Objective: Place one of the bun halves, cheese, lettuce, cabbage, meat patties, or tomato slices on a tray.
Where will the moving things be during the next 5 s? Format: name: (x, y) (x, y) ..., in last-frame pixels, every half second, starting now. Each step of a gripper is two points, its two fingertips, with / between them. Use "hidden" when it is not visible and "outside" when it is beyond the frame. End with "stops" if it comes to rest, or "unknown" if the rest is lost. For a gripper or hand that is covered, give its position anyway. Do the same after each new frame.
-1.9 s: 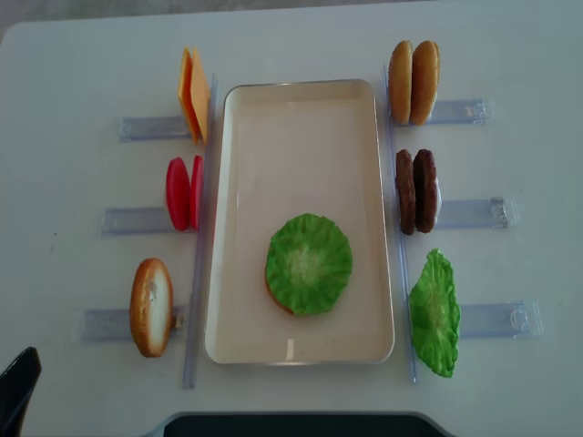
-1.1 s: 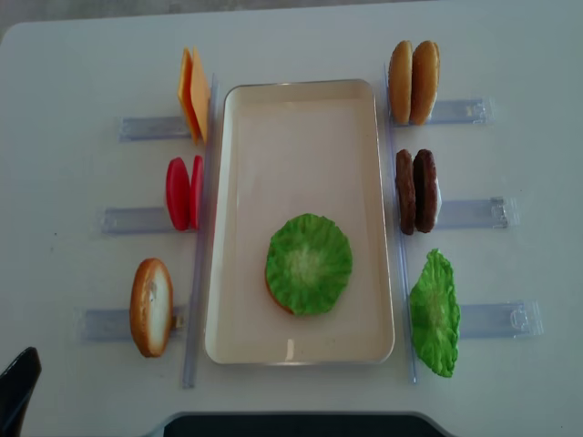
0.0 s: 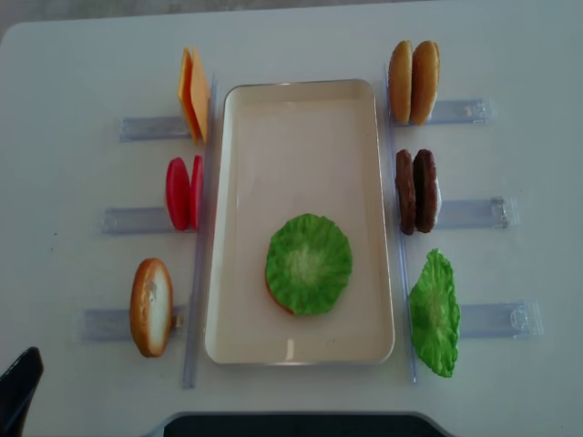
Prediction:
black robot gripper: (0, 355)/(36, 349) (0, 323)/(31, 316) (0, 292)/(26, 283) (0, 229)/(13, 221) (0, 175)/(35, 167) (0, 149)/(46, 141) (16, 142)/(67, 135) (82, 151)/(133, 145) (129, 173)/(178, 165) (152, 177)/(200, 170) (169, 177)/(214, 171)

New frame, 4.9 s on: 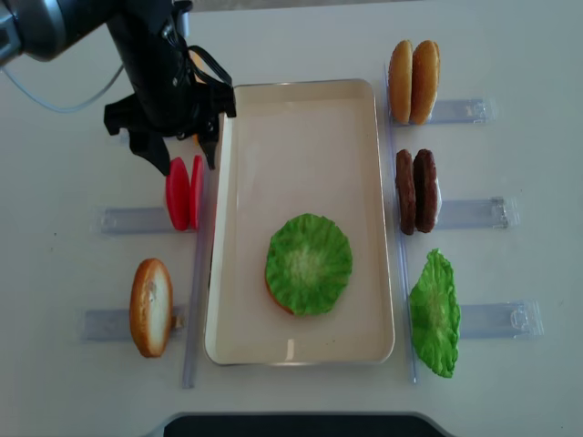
red tomato slice: (196, 192) (196, 192) (196, 192) (196, 192) (196, 192) (196, 193) (196, 193) (197, 177) (198, 139) (177, 163) (158, 214)
black robot gripper: (168, 175)/(213, 169) (174, 183)/(218, 178) (181, 187)/(223, 182) (184, 185)/(225, 181) (184, 185)/(221, 183) (187, 189)/(213, 188) (190, 192)/(206, 192) (191, 178)/(201, 178) (190, 142)/(199, 141) (164, 169)/(175, 166) (142, 222)/(154, 218)

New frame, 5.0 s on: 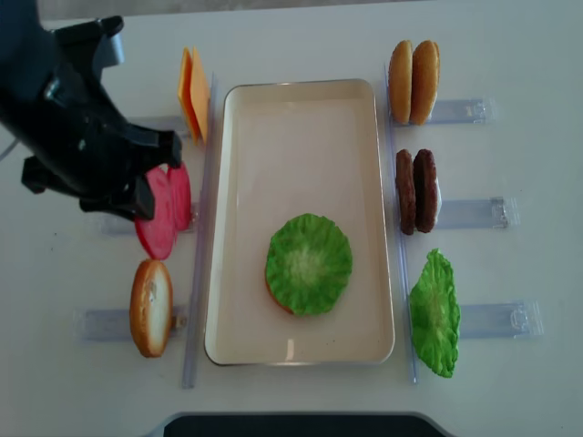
red tomato slice: (155, 213) (199, 220) (244, 228) (288, 235) (315, 231) (318, 241) (318, 243) (317, 243) (314, 246) (310, 251) (305, 259)
black robot gripper: (138, 221)/(150, 218) (183, 228)/(193, 224) (227, 235)/(236, 231) (271, 241)/(279, 237) (299, 237)/(307, 234) (302, 247)/(311, 243) (302, 249)/(311, 246) (301, 250)/(311, 246) (294, 257)/(311, 249) (285, 266)/(309, 256) (262, 294)/(300, 278)

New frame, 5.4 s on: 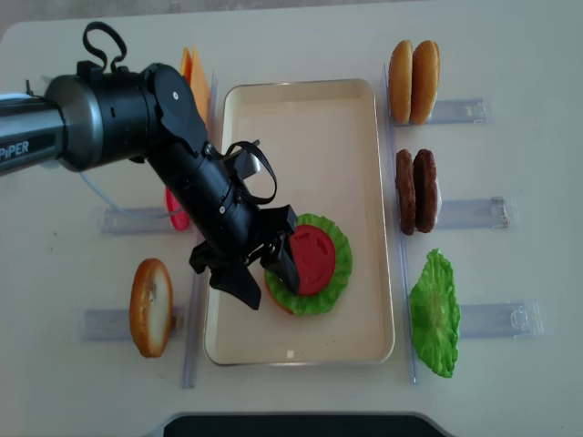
black robot gripper: (257, 309)/(297, 293) (233, 238)/(275, 227) (209, 167)/(252, 160) (167, 118)/(211, 113) (100, 98)/(147, 92) (36, 78)/(86, 71) outside outside outside outside (0, 359)/(4, 351)

